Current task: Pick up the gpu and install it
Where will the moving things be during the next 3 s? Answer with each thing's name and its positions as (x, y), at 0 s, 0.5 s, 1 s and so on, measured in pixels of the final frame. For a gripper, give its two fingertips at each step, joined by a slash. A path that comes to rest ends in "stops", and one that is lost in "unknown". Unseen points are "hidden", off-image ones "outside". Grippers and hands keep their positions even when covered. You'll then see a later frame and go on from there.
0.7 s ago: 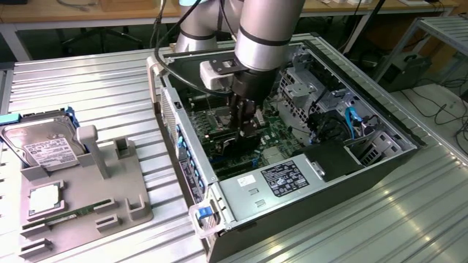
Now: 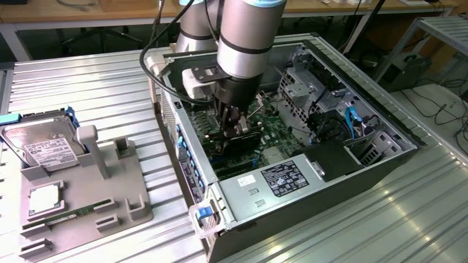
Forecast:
gripper: (226, 137)/(226, 138) (218, 139)/(218, 140) (218, 140)/(218, 140) (217, 142)/(217, 142) (217, 140)/(217, 140) (218, 138)/(218, 138) (224, 137)/(224, 137)

